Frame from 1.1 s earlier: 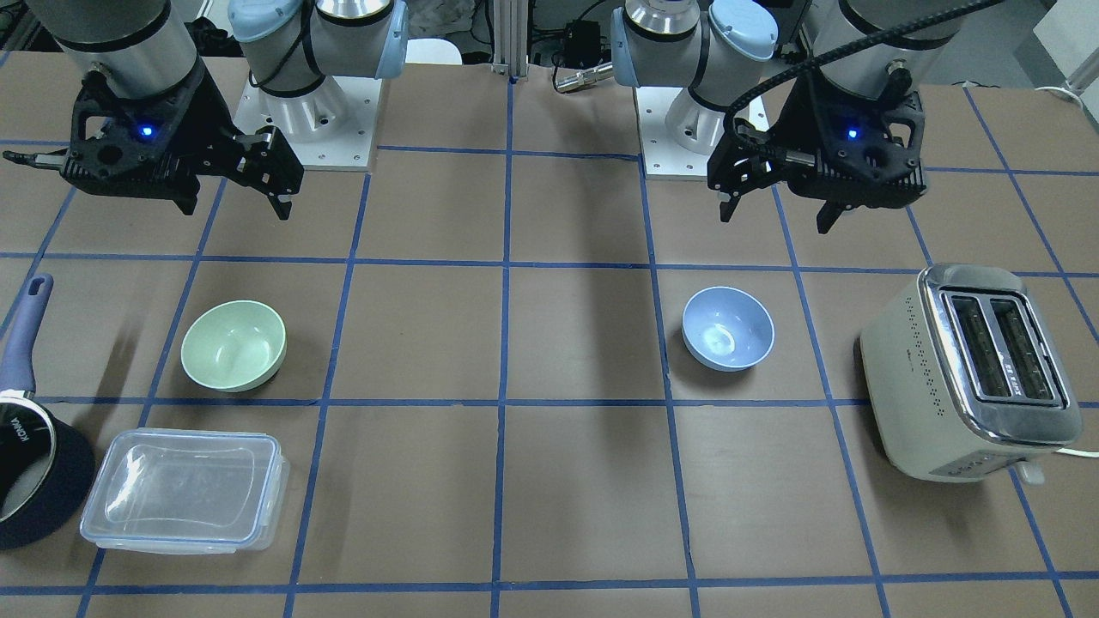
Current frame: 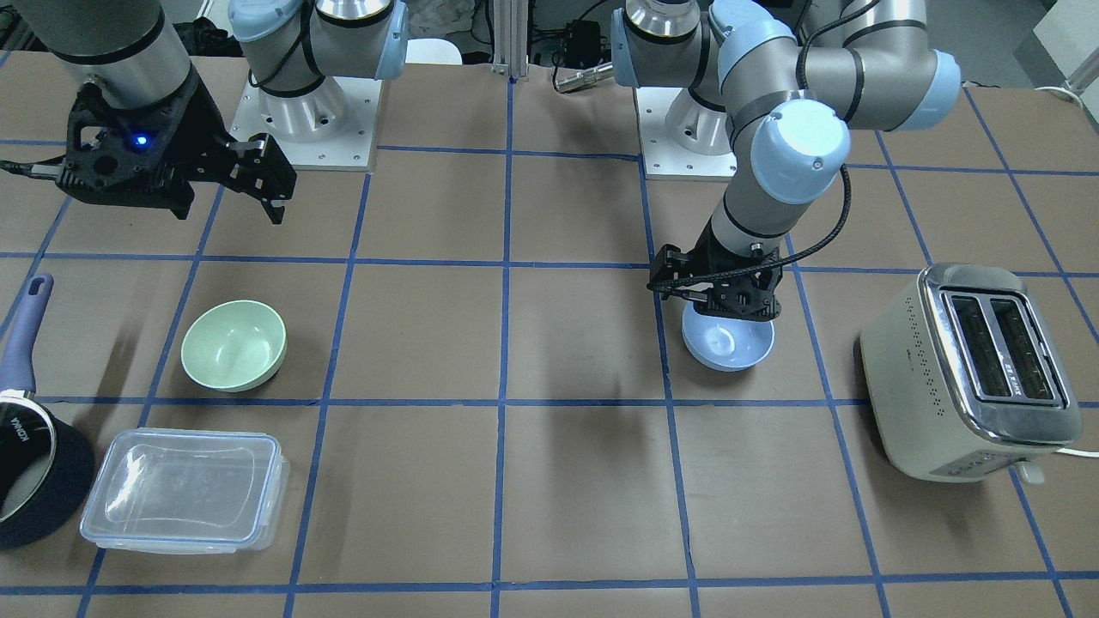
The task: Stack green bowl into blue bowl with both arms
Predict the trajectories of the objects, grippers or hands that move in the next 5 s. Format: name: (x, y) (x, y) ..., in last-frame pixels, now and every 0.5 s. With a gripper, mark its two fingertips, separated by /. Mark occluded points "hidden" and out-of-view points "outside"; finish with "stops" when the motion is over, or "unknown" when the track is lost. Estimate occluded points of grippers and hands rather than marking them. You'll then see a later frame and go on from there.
green bowl: (234, 345) (234, 345) (234, 345) (234, 345) (234, 345) (223, 343) (213, 342) (214, 343) (258, 345) (394, 351) (448, 358)
blue bowl: (728, 330) (728, 330) (695, 338) (637, 353) (579, 367) (556, 374) (532, 381) (519, 375) (510, 373) stops
robot's left gripper: (732, 301)/(668, 294) (707, 314)/(652, 309) (685, 322)/(662, 319) (647, 344)/(644, 343) (534, 364)/(531, 364) (473, 369)/(470, 368) (524, 366)/(498, 366) (641, 323)/(572, 320) (770, 274)/(697, 267) (823, 239)/(744, 234) (833, 215)/(753, 210)
robot's right gripper: (276, 219)/(190, 214) (182, 265)/(103, 260) (181, 311)/(114, 312) (219, 341)/(159, 344) (220, 349)/(182, 350) (192, 346)/(189, 346) (176, 343)/(173, 344) (160, 342)/(157, 342) (207, 354)/(204, 355) (357, 350)/(354, 350) (457, 357)/(454, 357)

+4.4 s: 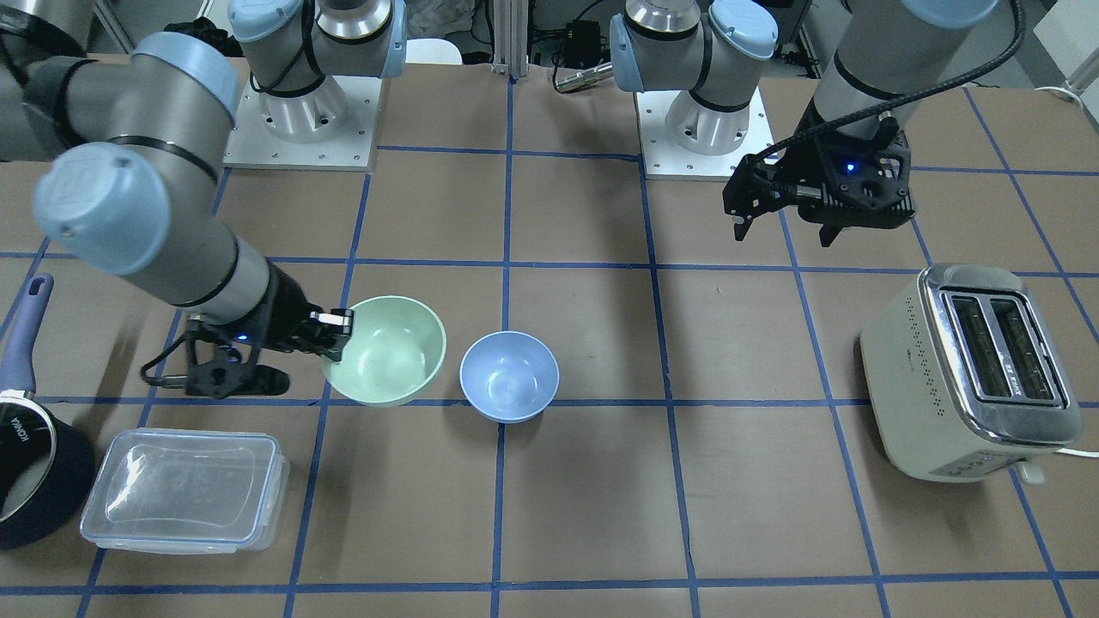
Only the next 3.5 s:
green bowl: (386, 350) (440, 357) (495, 364) (509, 369) stops
robot's left gripper: (819, 242)/(741, 237) (832, 217)/(753, 211) (835, 214)/(753, 208) (829, 215)/(746, 209) (824, 221)/(742, 216) (821, 223)/(740, 218) stops
robot's right gripper: (333, 352)/(330, 353) (452, 355)/(449, 355) (466, 362)/(464, 362) (478, 361)/(443, 362) (402, 321)/(330, 314) (335, 245)/(257, 231) (316, 220)/(236, 206) (301, 212)/(219, 199)

